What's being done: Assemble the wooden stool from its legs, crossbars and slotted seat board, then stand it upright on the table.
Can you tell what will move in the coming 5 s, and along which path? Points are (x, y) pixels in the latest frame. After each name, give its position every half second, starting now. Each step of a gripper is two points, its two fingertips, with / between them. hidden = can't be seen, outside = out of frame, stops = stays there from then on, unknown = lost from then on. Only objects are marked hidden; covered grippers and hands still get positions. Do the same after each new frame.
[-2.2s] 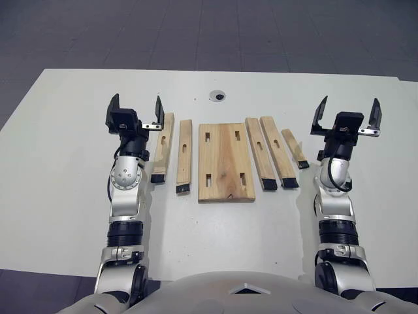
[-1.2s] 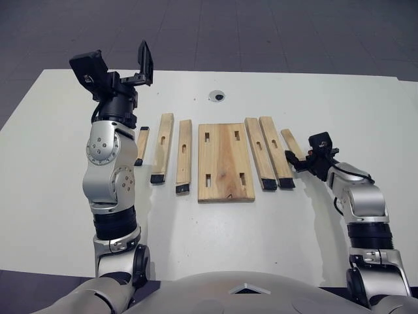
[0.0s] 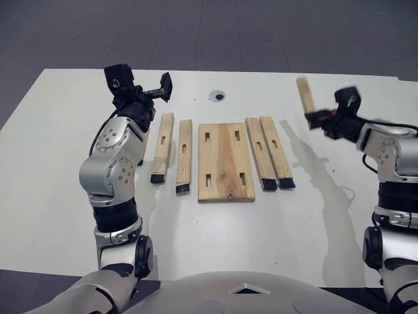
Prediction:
short wooden crossbar: (307, 103) (257, 55) (243, 48) (238, 51) (207, 43) (158, 27) (142, 50) (147, 99) (150, 121) (151, 126) (150, 127)
left gripper: (127, 74)/(168, 73) (220, 12)/(235, 12) (237, 7)/(247, 8) (235, 16)/(245, 17) (197, 13)/(207, 15) (137, 4)/(146, 4) (119, 31)/(129, 30) (131, 83)/(139, 80) (137, 107)/(145, 104) (140, 113)/(148, 110) (144, 121)/(153, 119)
right gripper: (305, 116)/(314, 112) (254, 73)/(268, 64) (240, 69)/(255, 59) (236, 75)/(251, 66) (240, 91)/(257, 78) (250, 112)/(271, 95) (272, 103)/(303, 92) (301, 74)/(345, 74) (310, 63)/(360, 67) (305, 63)/(355, 67) (300, 61)/(351, 65)

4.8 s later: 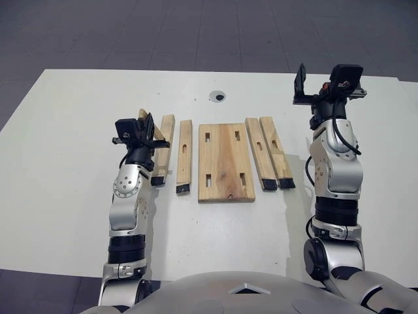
short wooden crossbar: (152, 128) (148, 126) (146, 126) (144, 127) (143, 128) (143, 129) (144, 131) (142, 131) (146, 131) stops
left gripper: (142, 116)/(150, 113) (148, 129)/(157, 127) (119, 92)/(140, 87) (81, 44)/(117, 34) (97, 41)/(143, 40) (125, 73)/(167, 77) (111, 43)/(157, 43) (113, 61)/(155, 63) (103, 76)/(143, 76) (130, 135)/(166, 140) (145, 171)/(176, 177)
right gripper: (302, 63)/(352, 67) (298, 58)/(349, 62) (299, 57)/(350, 61) (301, 57)/(351, 62) (299, 57)/(349, 62) (299, 57)/(349, 61) (300, 55)/(351, 60) (300, 54)/(351, 59) (301, 54)/(351, 59) (315, 68)/(364, 74) (318, 73)/(367, 79)

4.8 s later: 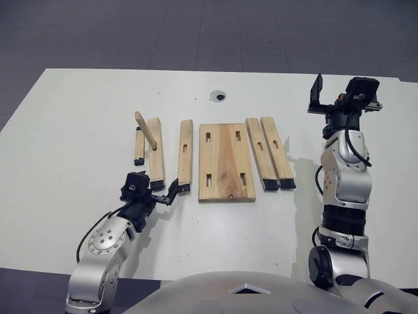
short wooden crossbar: (146, 131) (145, 131) (150, 125) (144, 51) (190, 7) (223, 4) (234, 6) (243, 12) (251, 17) (277, 27) (278, 28)
slotted wooden stool leg: (155, 154) (156, 153) (158, 149) (158, 79) (195, 32) (219, 27) (233, 28) (256, 26) (280, 24) (310, 35) (311, 42)
left gripper: (144, 171)/(178, 178) (146, 172)/(174, 176) (144, 168)/(163, 171) (137, 115)/(158, 118) (162, 70)/(186, 79) (181, 61)/(205, 75) (188, 67)/(211, 83) (190, 85)/(212, 105) (191, 103)/(213, 126) (204, 137)/(215, 172) (216, 155)/(220, 194)
right gripper: (320, 73)/(369, 79) (315, 73)/(364, 79) (313, 67)/(363, 72) (307, 38)/(343, 52) outside outside (256, 0)/(275, 0) (283, 0)/(301, 0) (309, 0)/(327, 0) (341, 0)/(358, 0) (342, 0)/(360, 0)

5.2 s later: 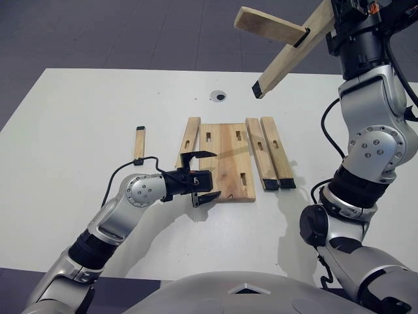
short wooden crossbar: (272, 27) (261, 31) (262, 37) (259, 36) (256, 83) (258, 108) (255, 112) (247, 116) (242, 119) stops
slotted wooden stool leg: (305, 41) (296, 45) (297, 48) (297, 43) (294, 84) (291, 113) (287, 114) (281, 114) stops
slotted wooden seat board: (225, 162) (226, 155) (227, 154) (231, 140) (230, 136) (230, 135) stops
slotted wooden stool leg: (261, 154) (261, 154) (261, 154) (264, 153) (264, 153) (264, 153) (266, 153) (268, 153) stops
left gripper: (217, 155)/(221, 192) (214, 148)/(222, 184) (212, 156)/(214, 191) (223, 141)/(227, 175) (170, 71)/(207, 98) (127, 51)/(171, 46) (126, 43)/(170, 35) (127, 38)/(172, 30) (130, 34)/(176, 26) (137, 31)/(182, 24) (130, 30)/(176, 24)
right gripper: (337, 0)/(355, 0) (325, 0)/(342, 0) (325, 0)/(342, 0) (323, 0)/(341, 0) (310, 41)/(327, 46) (306, 76)/(322, 83) (300, 80)/(317, 87) (288, 80)/(307, 87) (276, 84)/(300, 90) (266, 98)/(306, 99) outside

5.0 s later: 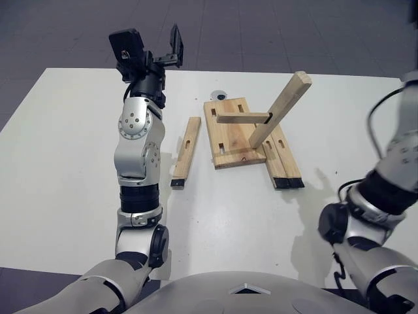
slotted wooden stool leg: (283, 152) (283, 152) (289, 151) (291, 150) (307, 123) (348, 56) (346, 9) (303, 8) (287, 8) (275, 10) (262, 12)
left gripper: (130, 30)/(176, 24) (104, 26)/(152, 18) (122, 32)/(168, 27) (121, 34)/(167, 30) (112, 38)/(157, 33) (83, 41)/(128, 33) (86, 0)/(134, 0) outside outside outside outside
right gripper: outside (283, 143)/(323, 137) (283, 156)/(316, 149) (283, 157)/(310, 151) (297, 133)/(319, 128) (335, 72)/(363, 69) (335, 0)/(363, 0) (285, 0)/(315, 0) (263, 0)/(295, 0) (255, 14)/(286, 4) (247, 28)/(277, 9)

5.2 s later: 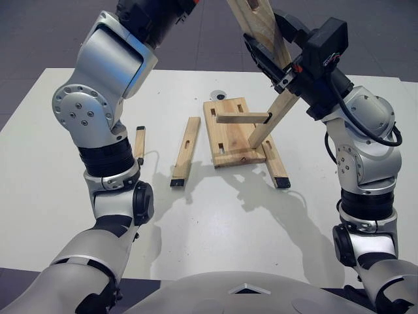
short wooden crossbar: (244, 118) (244, 118) (244, 118) (243, 118) (243, 118) (242, 117) (239, 117) (232, 118) (229, 118) stops
slotted wooden stool leg: (279, 112) (279, 112) (279, 112) (279, 112) (278, 111) (277, 111) (274, 112) (267, 115) (264, 116) stops
slotted wooden stool leg: (257, 13) (244, 9) (179, 24) (121, 61) (157, 87) (177, 98) (185, 106) (185, 109) stops
left gripper: outside outside outside (90, 31)/(108, 24) (130, 59)/(147, 52) (151, 71)/(166, 64) (160, 79)/(175, 73) (162, 82)/(176, 76) stops
right gripper: (244, 34)/(274, 10) (240, 43)/(271, 13) (281, 39)/(324, 15) (329, 50)/(380, 44) (275, 140)/(306, 124) (265, 154)/(292, 137) (260, 149)/(286, 132) (253, 152)/(276, 134) (254, 148)/(279, 130) (262, 135)/(288, 119) (282, 94)/(315, 76)

